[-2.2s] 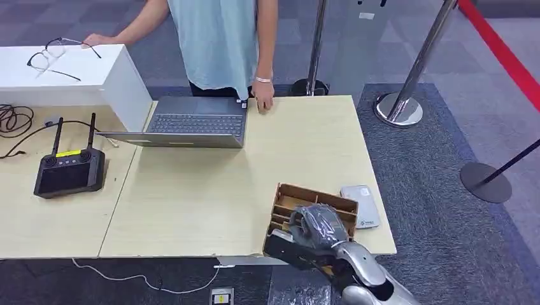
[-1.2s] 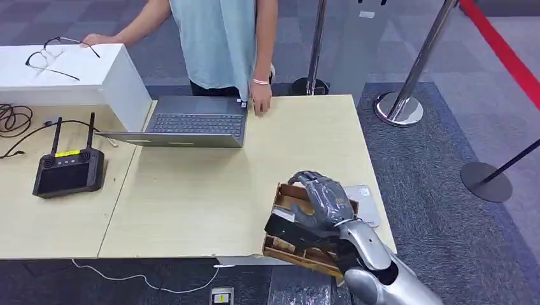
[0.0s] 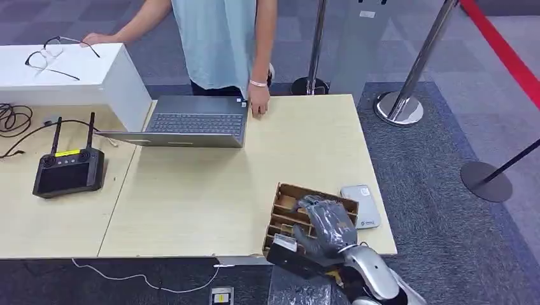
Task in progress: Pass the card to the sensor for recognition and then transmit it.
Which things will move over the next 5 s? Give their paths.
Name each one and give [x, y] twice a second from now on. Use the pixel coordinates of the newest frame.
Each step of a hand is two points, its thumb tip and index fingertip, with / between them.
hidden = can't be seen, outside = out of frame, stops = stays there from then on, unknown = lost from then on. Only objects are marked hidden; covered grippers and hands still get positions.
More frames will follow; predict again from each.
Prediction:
gray robot hand: [295, 227]/[294, 210] [288, 236]/[285, 222] [279, 240]/[277, 230] [276, 246]/[272, 233] [274, 248]/[270, 235] [275, 246]/[271, 232] [276, 243]/[271, 228] [276, 243]/[271, 229] [278, 243]/[273, 231] [283, 241]/[279, 228] [286, 235]/[284, 222]

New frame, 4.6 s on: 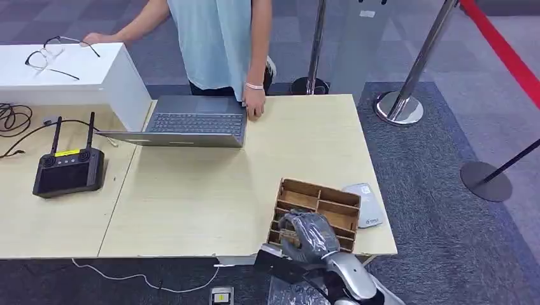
small tan card: [290, 237] [290, 237] [290, 237] [290, 237] [290, 237] [290, 237] [290, 237] [290, 237] [290, 237] [296, 238] [298, 229]
gray robot hand: [284, 240]/[280, 227] [287, 234]/[284, 220] [289, 231]/[287, 218] [290, 232]/[287, 219] [292, 233]/[288, 221] [289, 235]/[286, 223] [288, 237]/[284, 227] [287, 239]/[283, 230] [286, 241]/[282, 233] [289, 236]/[286, 231] [288, 225]/[286, 219]

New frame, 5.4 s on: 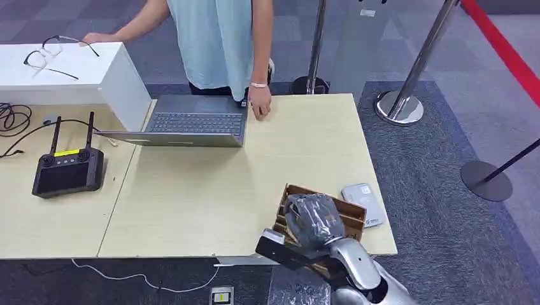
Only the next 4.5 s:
small tan card: [300, 222] hidden hidden hidden hidden hidden hidden hidden [289, 109] [269, 106]
gray robot hand: [288, 217]/[286, 210] [284, 199]/[282, 193] [283, 181]/[280, 175] [286, 148]/[284, 142] [297, 121]/[294, 114] [305, 104]/[303, 97] [305, 102]/[303, 95] [302, 110]/[295, 87] [302, 119]/[290, 70] [304, 120]/[291, 64]
human hand on the right: [251, 104]/[258, 120] [250, 103]/[256, 117] [259, 95]/[272, 116] [261, 89]/[271, 113] [262, 89]/[275, 110] [277, 99]/[289, 120] [288, 104]/[298, 123] [294, 107]/[302, 123] [282, 105]/[289, 119] [266, 102]/[273, 113]

